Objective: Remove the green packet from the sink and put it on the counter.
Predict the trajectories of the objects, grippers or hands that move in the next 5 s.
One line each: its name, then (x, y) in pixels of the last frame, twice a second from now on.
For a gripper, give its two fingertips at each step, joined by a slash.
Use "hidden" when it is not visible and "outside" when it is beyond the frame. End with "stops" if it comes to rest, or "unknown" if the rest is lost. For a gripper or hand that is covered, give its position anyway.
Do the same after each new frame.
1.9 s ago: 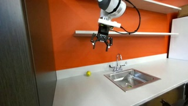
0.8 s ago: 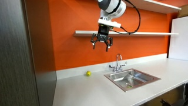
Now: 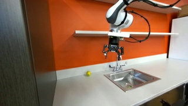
gripper: (118, 60)/(106, 59) (123, 66)/(111, 65) (125, 71)/(115, 70) (128, 75)/(118, 74) (130, 78)/(120, 77) (131, 81)/(121, 79) (131, 83)/(122, 82) (131, 85)/(122, 84) (132, 87)/(122, 85) stops

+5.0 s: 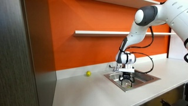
gripper: (132, 87)/(122, 86) (132, 87)/(123, 86) (132, 89)/(123, 87) (132, 89)/(123, 87) (132, 89)/(123, 87) (133, 89)/(125, 87) (133, 89)/(125, 87) (133, 90)/(125, 88) (133, 90)/(125, 88) (133, 91)/(125, 88) (132, 91)/(126, 89)

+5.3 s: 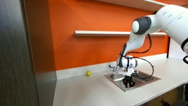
green packet: (129, 88) (129, 88) (129, 87) (128, 84) (128, 82) (128, 79) (127, 78) (127, 77) (126, 75) (124, 74) (120, 74)
gripper: (130, 91)/(127, 89) (130, 90)/(127, 89) (130, 89)/(127, 88) (130, 86)/(127, 85) (129, 83)/(126, 82) (129, 80)/(126, 80) (128, 79)/(124, 78) (129, 78)/(125, 78) (129, 78)/(125, 78) (126, 76)/(122, 76) (122, 76)/(118, 77)

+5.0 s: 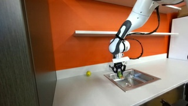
green packet: (120, 74) (117, 77) (114, 80) (112, 84) (111, 87) stops
gripper: (122, 76)/(118, 77) (118, 78)/(114, 79) (115, 80)/(112, 81) (114, 84)/(110, 85) (113, 86)/(110, 88) (114, 84)/(107, 87) (115, 82)/(107, 85) (118, 81)/(110, 84) (122, 82)/(113, 85) stops

